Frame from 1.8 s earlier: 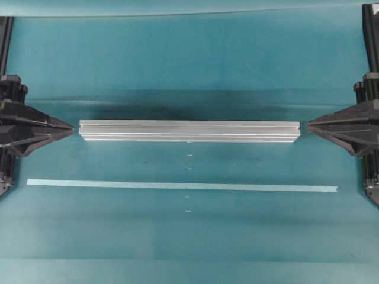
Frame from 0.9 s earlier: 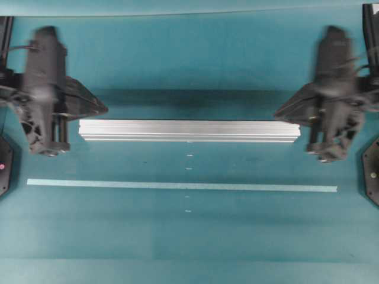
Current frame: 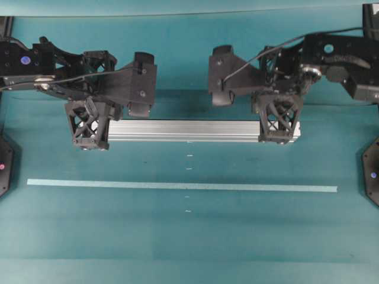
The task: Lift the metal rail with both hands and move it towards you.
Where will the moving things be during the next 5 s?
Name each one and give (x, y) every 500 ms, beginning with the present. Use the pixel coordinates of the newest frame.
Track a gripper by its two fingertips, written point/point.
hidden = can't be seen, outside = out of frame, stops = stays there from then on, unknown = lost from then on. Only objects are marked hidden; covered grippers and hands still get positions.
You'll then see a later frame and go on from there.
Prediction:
silver metal rail: (189, 131) (189, 131) (189, 131) (189, 131) (189, 131) (189, 131) (189, 131) (189, 132) (189, 132) (191, 128) (191, 117)
robot's left gripper: (133, 119)/(133, 119) (135, 113)/(134, 119) (139, 93)/(135, 135) (133, 102)/(131, 143) (138, 109)/(136, 148) (140, 116)/(139, 153) (141, 119)/(140, 155) (141, 119)/(140, 155) (137, 132)/(136, 144) (138, 132)/(137, 144) (131, 114)/(130, 127)
robot's right gripper: (252, 119)/(252, 119) (254, 118)/(254, 117) (258, 142)/(256, 103) (253, 145)/(251, 107) (252, 152)/(250, 115) (247, 156)/(246, 121) (246, 154)/(245, 119) (246, 153)/(245, 119) (248, 146)/(247, 132) (248, 147)/(248, 132) (256, 133)/(256, 117)

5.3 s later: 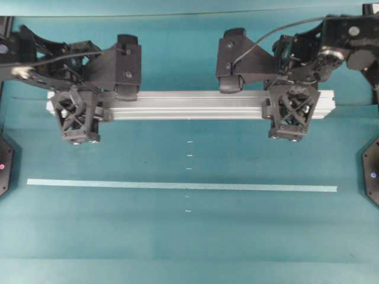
silver metal rail: (191, 105) (195, 94) (195, 98) (194, 102) (192, 118) (189, 137) (186, 155) (188, 164) (188, 171) stops
robot's left gripper: (125, 104)/(125, 119) (121, 95)/(120, 111) (118, 92)/(117, 112) (119, 94)/(118, 113) (127, 120)/(127, 136) (136, 140)/(136, 154) (136, 152)/(136, 165) (139, 160)/(139, 172) (140, 166)/(140, 178) stops
robot's right gripper: (262, 123)/(262, 106) (275, 114)/(276, 94) (278, 120)/(280, 98) (278, 124)/(280, 102) (261, 146)/(263, 127) (252, 162)/(254, 146) (242, 173)/(243, 157) (243, 179)/(244, 163) (243, 185)/(244, 170) stops

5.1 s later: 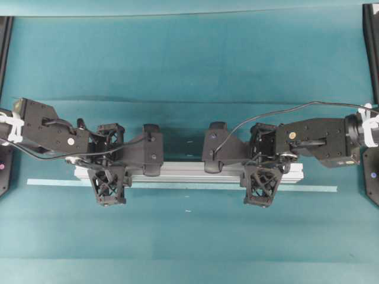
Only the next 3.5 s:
robot's left gripper: (140, 167)/(140, 179) (140, 167)/(140, 179) (143, 167)/(143, 180) (143, 167)/(143, 180) (145, 152)/(147, 185) (148, 146)/(147, 183) (138, 129)/(136, 172) (120, 116)/(118, 163)
robot's right gripper: (242, 188)/(243, 173) (242, 188)/(243, 173) (241, 188)/(242, 173) (240, 190)/(242, 172) (234, 202)/(239, 167) (226, 195)/(232, 159) (226, 176)/(230, 135) (240, 163)/(243, 120)

